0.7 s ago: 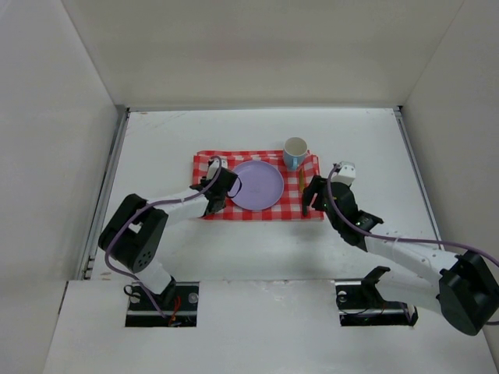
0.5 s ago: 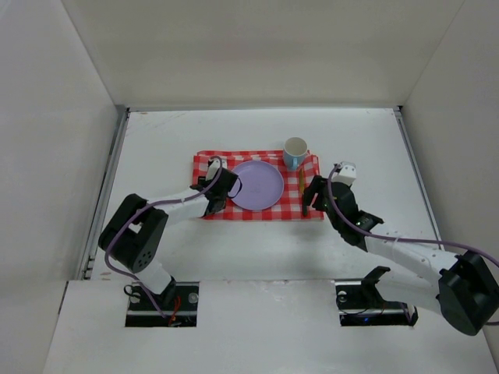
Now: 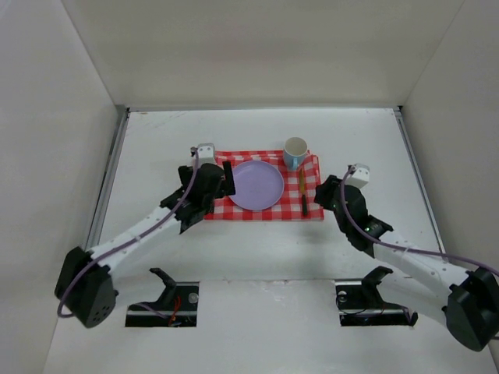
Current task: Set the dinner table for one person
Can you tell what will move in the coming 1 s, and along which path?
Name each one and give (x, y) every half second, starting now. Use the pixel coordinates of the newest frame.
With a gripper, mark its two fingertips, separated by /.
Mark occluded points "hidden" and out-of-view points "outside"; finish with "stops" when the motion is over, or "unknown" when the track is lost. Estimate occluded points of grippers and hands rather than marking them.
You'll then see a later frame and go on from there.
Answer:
robot's left gripper: (199, 182)/(229, 180) (162, 212)/(185, 194) (155, 222)/(172, 199)
robot's right gripper: (318, 186)/(330, 189) (340, 185)/(347, 189) (339, 185)/(350, 194)

